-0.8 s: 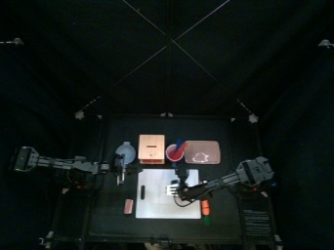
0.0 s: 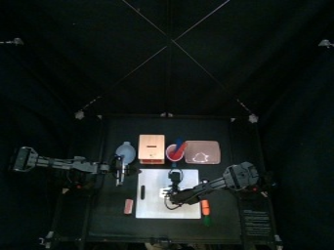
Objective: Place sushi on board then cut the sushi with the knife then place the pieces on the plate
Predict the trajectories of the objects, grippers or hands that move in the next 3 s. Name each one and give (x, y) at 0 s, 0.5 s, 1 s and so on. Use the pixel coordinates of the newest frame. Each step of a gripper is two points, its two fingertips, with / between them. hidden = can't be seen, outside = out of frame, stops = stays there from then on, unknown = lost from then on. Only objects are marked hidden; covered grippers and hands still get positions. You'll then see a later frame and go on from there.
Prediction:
left gripper: (141, 170)/(141, 172) (140, 169)/(140, 171) (139, 168)/(139, 170) (136, 165)/(136, 168) stops
right gripper: (167, 193)/(180, 191) (174, 180)/(186, 176) (181, 163)/(192, 157) (185, 145)/(194, 137) (179, 145)/(185, 136) (177, 147)/(183, 138) (177, 148)/(181, 141)

